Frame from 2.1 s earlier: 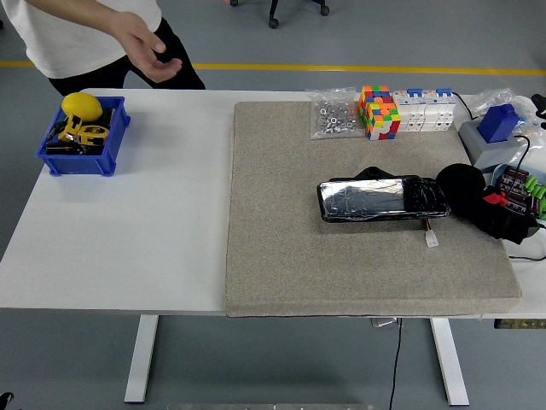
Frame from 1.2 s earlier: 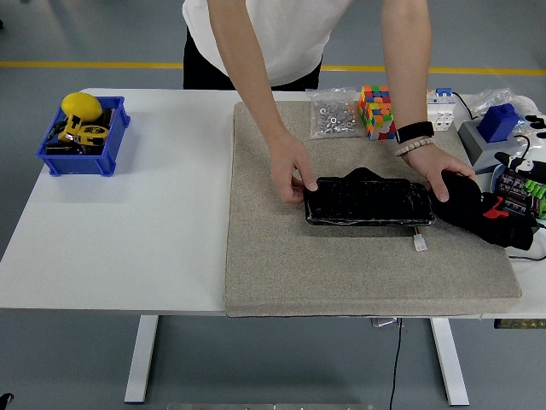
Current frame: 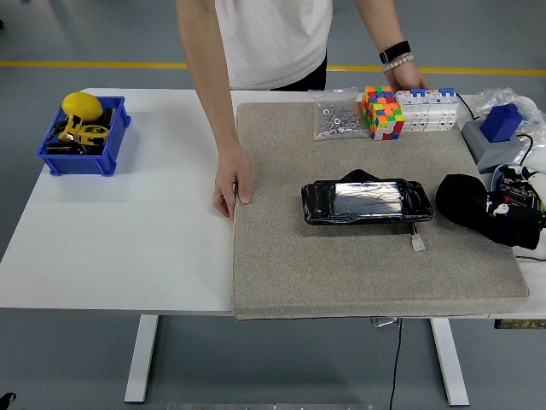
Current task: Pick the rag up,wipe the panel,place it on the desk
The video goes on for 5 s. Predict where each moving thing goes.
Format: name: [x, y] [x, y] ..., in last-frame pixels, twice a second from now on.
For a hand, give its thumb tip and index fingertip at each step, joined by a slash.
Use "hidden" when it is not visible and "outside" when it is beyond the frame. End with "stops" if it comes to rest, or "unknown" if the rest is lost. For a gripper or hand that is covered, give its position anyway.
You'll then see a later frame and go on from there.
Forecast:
black rag: [486, 210] [491, 213] [493, 214] [494, 214] [494, 214] [494, 214] [495, 215] [500, 214] [505, 203] [505, 185] [494, 168]
glossy black panel: [367, 201] [374, 202] [376, 202] stops
clear bag of metal nuts: [339, 115] [346, 115] stops
pair of Rubik's cubes: [383, 114] [391, 114] stops
white circuit breakers: [427, 110] [435, 112] stops
grey base with blue block: [495, 137] [503, 138] stops
human hand on the left: [246, 201]/[233, 217] [252, 201]/[239, 217] [251, 188]/[238, 208] [228, 146]/[214, 164] [215, 123]/[198, 138] stops
human hand on the right: [413, 92]/[425, 92] [423, 95]/[434, 94] [431, 77]/[440, 78] [396, 129]/[407, 133] [370, 172]/[382, 177] stops
right robot hand: [508, 213]/[489, 198] [495, 220]/[483, 184] [495, 226]/[488, 191] [494, 223]/[485, 188] [492, 220]/[483, 185] [491, 218]/[484, 185] [492, 217]/[489, 188] [498, 217]/[498, 188] [505, 208]/[504, 178] [506, 191]/[507, 163] [494, 174]/[498, 146]
left robot hand: [21, 408]/[14, 395] [24, 408]/[16, 395] [32, 408]/[23, 393] [36, 408]/[27, 394] [37, 408]/[27, 395] [37, 408]/[28, 394] [38, 408]/[29, 393] [39, 407]/[29, 392] [38, 408]/[28, 393] [33, 408]/[25, 395] [29, 408]/[21, 397]

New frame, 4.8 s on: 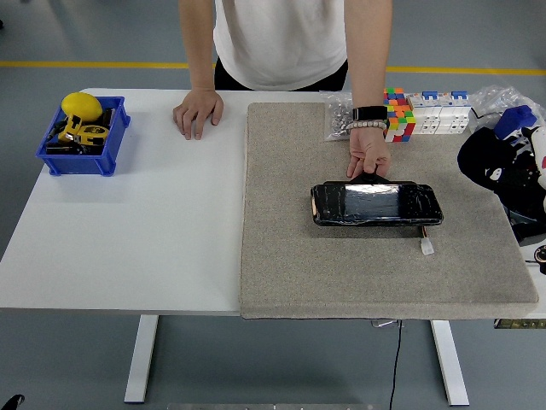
black rag: [502, 169] [483, 167] [473, 175] [463, 187] [450, 189] [429, 188] [404, 189] [377, 193] [357, 194] [348, 196] [366, 192]
glossy black panel: [377, 202] [386, 204] [395, 202] stops
human hand on the right: [369, 172]/[381, 178] [375, 174]/[382, 177] [386, 173]/[390, 176] stops
right robot hand: [502, 175]/[506, 148] [482, 172]/[487, 144] [472, 178]/[477, 151] [462, 187]/[468, 160] [452, 188]/[457, 161] [431, 188]/[438, 160] [406, 190]/[411, 161] [376, 195]/[378, 165] [354, 202]/[354, 171] [345, 203]/[343, 173] [362, 197]/[363, 167]
left robot hand: [31, 408]/[22, 396] [27, 408]/[19, 399] [28, 408]/[20, 396] [28, 408]/[19, 396] [27, 408]/[19, 395] [26, 408]/[18, 395] [24, 408]/[16, 396] stops

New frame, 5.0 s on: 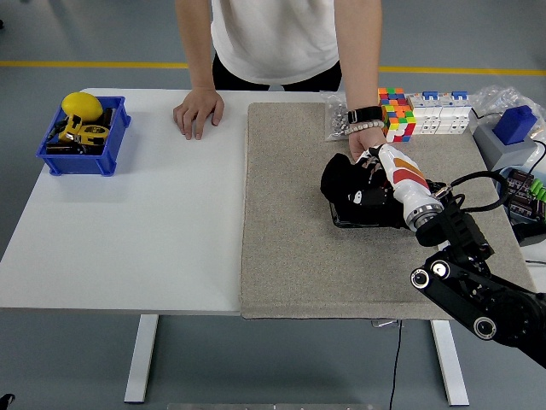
black rag: [366, 192] [391, 189] [412, 187] [433, 187] [464, 183] [475, 183] [462, 184] [437, 187] [414, 188] [390, 193] [366, 200]
right robot hand: [362, 197]/[363, 167] [392, 190]/[395, 160] [416, 187]/[420, 159] [438, 189]/[443, 160] [462, 185]/[468, 157] [473, 188]/[479, 160] [460, 185]/[466, 158] [441, 188]/[447, 160] [418, 189]/[423, 160] [392, 196]/[395, 166] [364, 207]/[363, 175]

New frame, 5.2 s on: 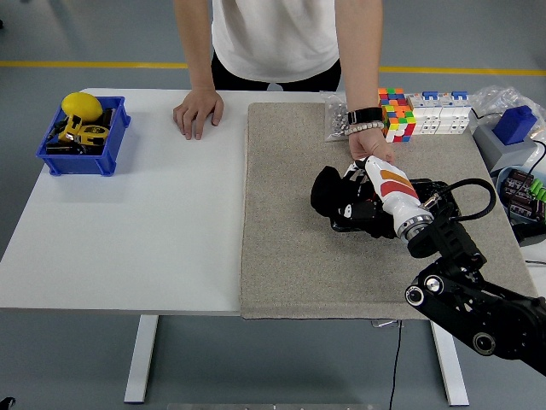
black rag: [356, 202] [347, 204] [358, 200] [382, 196] [409, 193] [438, 190] [465, 187] [478, 184] [468, 184] [444, 187] [407, 190]
human hand on the left: [215, 123]/[198, 138] [193, 86]/[209, 96] outside [185, 43]/[183, 45] [201, 70]/[199, 81] [206, 126]/[186, 141] [195, 149]/[170, 160] stops
right robot hand: [352, 211]/[350, 179] [344, 214]/[341, 181] [355, 209]/[354, 176] [382, 201]/[383, 169] [412, 195]/[415, 165] [440, 192]/[446, 163] [464, 192]/[470, 163] [476, 188]/[482, 160] [467, 187]/[472, 159] [444, 189]/[450, 161] [408, 191]/[413, 161]

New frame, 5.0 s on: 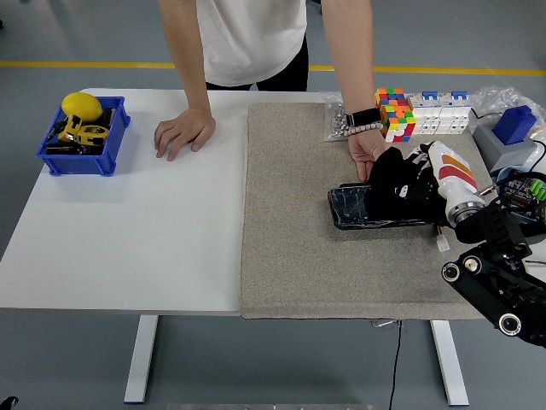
black rag: [407, 190] [378, 197] [358, 202] [347, 207] [357, 202] [392, 195] [431, 190] [465, 187] [479, 188] [474, 186] [459, 186]
right robot hand: [408, 191]/[413, 161] [377, 202]/[377, 170] [355, 210]/[351, 178] [342, 217]/[338, 184] [354, 211]/[351, 179] [392, 200]/[394, 169] [431, 193]/[436, 164] [463, 190]/[469, 163] [476, 193]/[482, 164] [471, 190]/[477, 162] [458, 189]/[465, 161]

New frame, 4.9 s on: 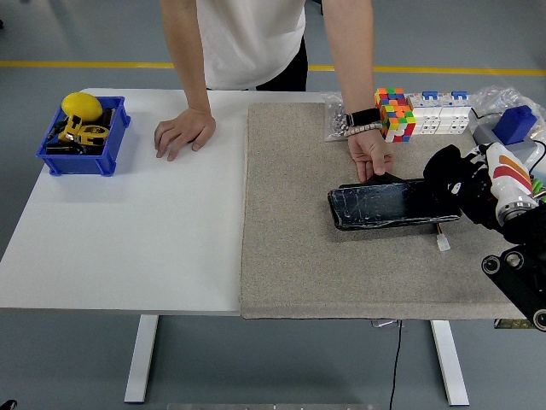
black rag: [463, 186] [440, 188] [409, 191] [379, 198] [355, 206] [349, 208] [369, 202] [393, 197] [433, 190] [466, 185] [494, 187]
right robot hand: [461, 189]/[467, 161] [443, 189]/[449, 160] [411, 193]/[416, 163] [378, 203]/[378, 171] [351, 213]/[349, 180] [344, 217]/[341, 184] [365, 208]/[363, 175] [394, 201]/[397, 170] [434, 193]/[439, 164] [464, 187]/[470, 160] [492, 188]/[498, 162]

